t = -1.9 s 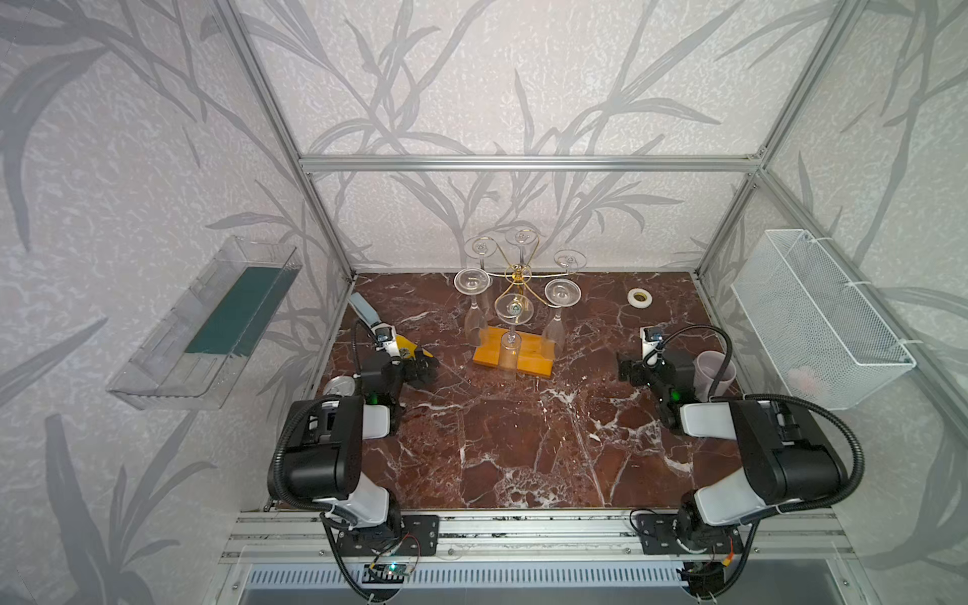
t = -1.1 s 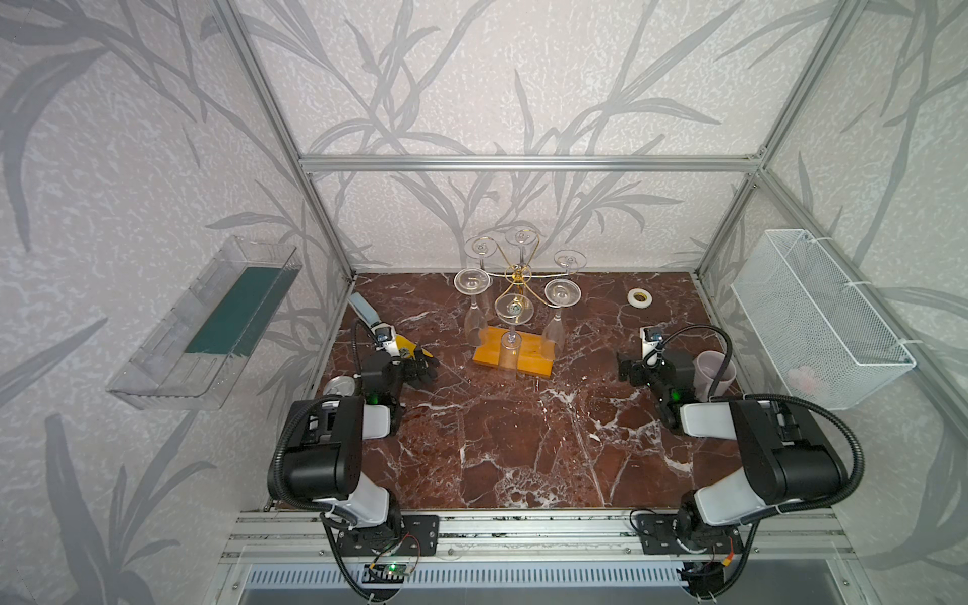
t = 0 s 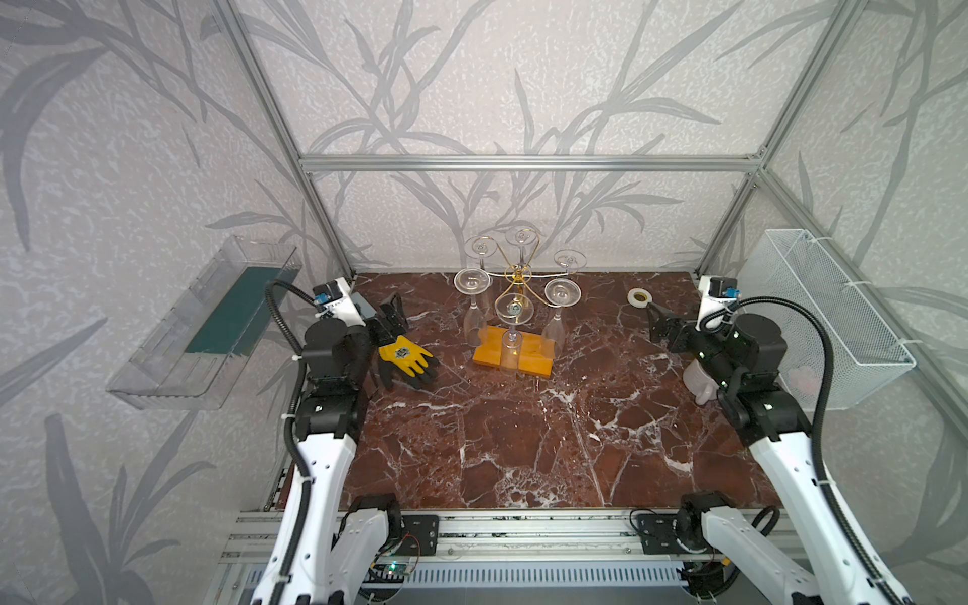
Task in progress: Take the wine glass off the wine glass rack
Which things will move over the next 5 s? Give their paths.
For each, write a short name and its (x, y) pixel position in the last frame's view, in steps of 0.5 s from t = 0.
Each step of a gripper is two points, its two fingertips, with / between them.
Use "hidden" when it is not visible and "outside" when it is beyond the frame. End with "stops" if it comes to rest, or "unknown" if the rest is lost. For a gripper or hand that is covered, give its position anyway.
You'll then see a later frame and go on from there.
clear wine glass: (473, 313) (473, 313) (473, 313) (473, 313) (475, 312) (476, 312) (473, 307) (469, 302) (466, 298) (473, 289) (485, 293)
robot's left gripper: (360, 307)/(398, 295) (435, 313)/(453, 299) (451, 303)/(460, 288) (460, 296)/(464, 285) (462, 291)/(464, 287) (463, 292)/(465, 287) (463, 289)/(464, 287) (461, 286)/(461, 285) (454, 280)/(454, 278) (460, 269)/(460, 268) (476, 274)/(476, 273)
robot's right gripper: (647, 306)/(689, 304) (623, 335)/(649, 342) (622, 342)/(646, 351) (622, 343)/(646, 353) stops

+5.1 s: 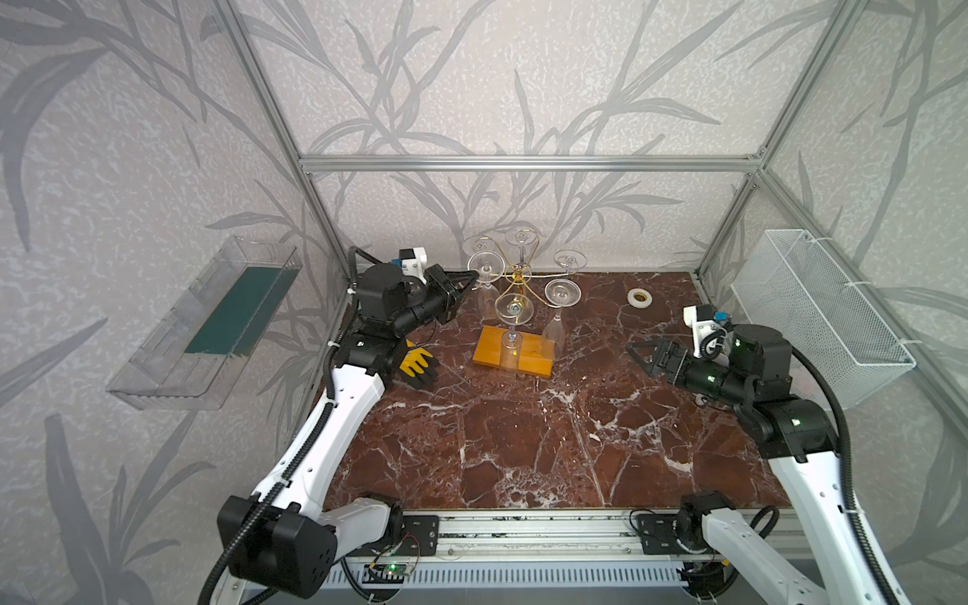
clear wine glass: (487, 295) (481, 309) (454, 319) (405, 271) (441, 233) (493, 226) (557, 240) (565, 242) (575, 255) (583, 282) (566, 304)
robot's left gripper: (476, 275)/(477, 274) (468, 293)/(469, 292) (448, 308)/(448, 306) (419, 283)/(421, 283) (454, 281)/(456, 282) (507, 300)/(509, 302) (550, 316)/(550, 318) (551, 321)/(553, 325) (509, 288)/(551, 333) (523, 266)/(553, 297) (548, 281)/(570, 307)
robot's right gripper: (628, 347)/(652, 357) (628, 348)/(652, 358) (627, 342)/(650, 351) (622, 302)/(642, 309) (578, 271)/(594, 267) (545, 280)/(558, 270) (542, 294)/(549, 288) (550, 300)/(552, 298) (578, 294)/(581, 291) (586, 329)/(588, 325) (563, 352)/(564, 347)

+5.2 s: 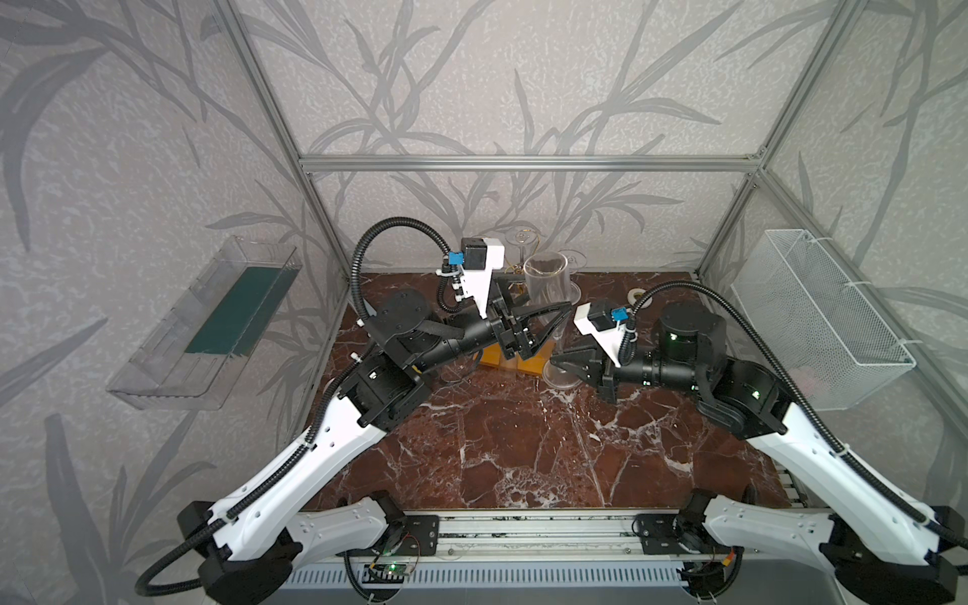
clear wine glass: (552, 312) (537, 322) (522, 332) (483, 345) (435, 352) (425, 327) (434, 309) (447, 299) stops
robot's left gripper: (548, 279)/(570, 305) (549, 283)/(565, 300) (539, 290)/(555, 307) (480, 315)/(501, 330) (427, 325)/(455, 332) (400, 298)/(426, 297) (419, 273)/(440, 271) (432, 273)/(452, 273) (436, 276)/(455, 276) (432, 276)/(466, 277) (426, 276)/(462, 277)
robot's right gripper: (551, 361)/(552, 356) (542, 371)/(543, 366) (536, 383)/(548, 347) (579, 367)/(607, 314) (605, 370)/(642, 326) (614, 368)/(657, 334) (637, 344)/(687, 332) (631, 338)/(678, 327) (628, 340)/(674, 329) (629, 341)/(676, 328) (638, 342)/(686, 329)

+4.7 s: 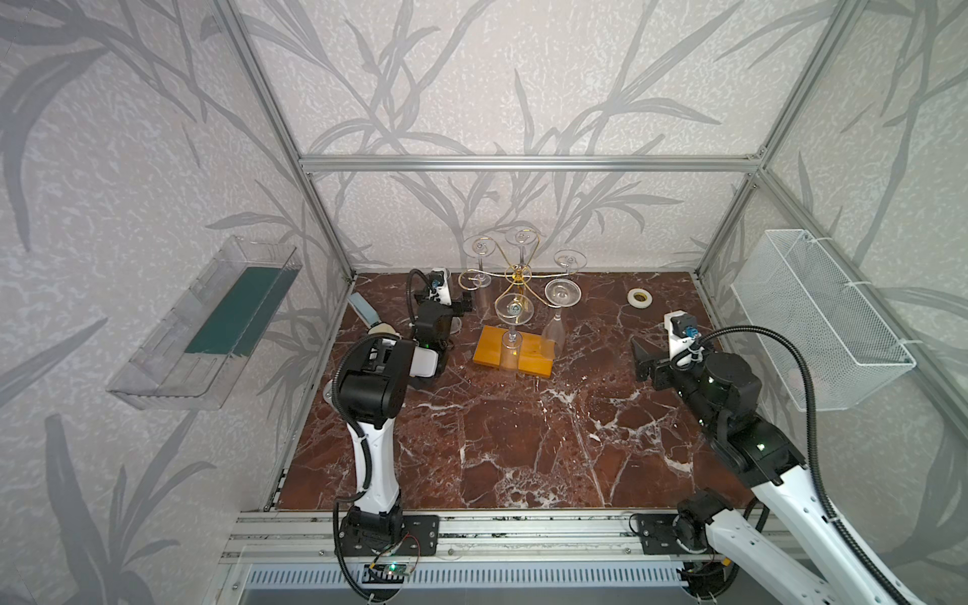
robot's left gripper: (430, 278)/(465, 279) (426, 275)/(463, 275) (408, 271)/(449, 268) (374, 289)/(420, 282) (394, 338)/(432, 329) (405, 350)/(440, 342) (403, 354)/(438, 345) stops
robot's right gripper: (633, 341)/(680, 329) (639, 343)/(687, 331) (643, 343)/(691, 330) (615, 316)/(651, 309) (545, 323)/(558, 324) (533, 315)/(537, 321) (528, 311)/(530, 317) stops

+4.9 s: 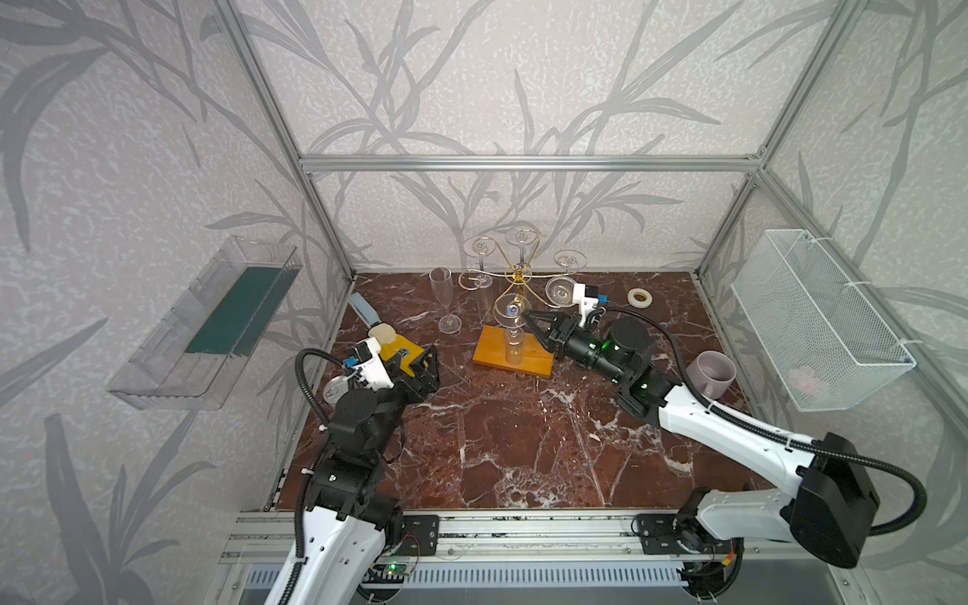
clear wine glass: (513, 331) (515, 334) (517, 336) (514, 334) (510, 332) (506, 326) (514, 320) (532, 325) (558, 349) (596, 365) (636, 311)
robot's left gripper: (400, 357)/(434, 347) (399, 360)/(433, 351) (396, 361)/(430, 352) (396, 362)/(430, 352) (397, 363)/(430, 353) (397, 366)/(431, 356) (397, 369)/(431, 359) (397, 370)/(430, 360) (393, 374)/(427, 363) (389, 371)/(423, 358) (390, 327)/(428, 321)
robot's right gripper: (524, 313)/(524, 314) (526, 313)/(526, 314) (527, 316)/(527, 318) (523, 317)/(523, 319) (516, 311)/(516, 313) (510, 304)/(511, 306) (519, 294)/(519, 296) (543, 294)/(543, 296) (568, 330)/(568, 333) (606, 356)/(607, 358) (643, 324)/(646, 323)

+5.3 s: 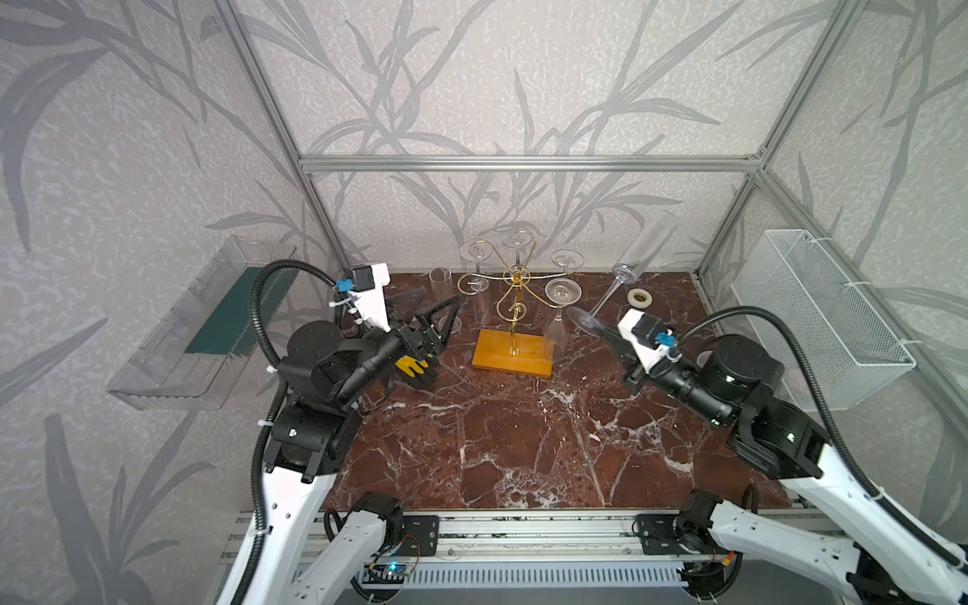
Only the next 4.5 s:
clear wine glass: (631, 265) (546, 304) (531, 301) (529, 301) (528, 302) (520, 297) (491, 286) (499, 289) (520, 298) (534, 307)
robot's left gripper: (427, 291)/(460, 299) (491, 314)/(507, 325) (522, 342)/(532, 358) (532, 343)/(537, 351) (535, 344)/(536, 346) (529, 337)/(531, 338) (501, 322)/(504, 325) (499, 321)/(501, 324) (517, 332)/(520, 335) (522, 338)/(525, 341)
robot's right gripper: (595, 329)/(597, 326) (543, 386)/(544, 382) (535, 382)/(535, 378) (534, 382)/(534, 378) (535, 384)/(535, 380) (539, 403)/(545, 363) (561, 353)/(605, 293) (518, 329)/(556, 275) (507, 310)/(539, 268) (519, 290)/(537, 267)

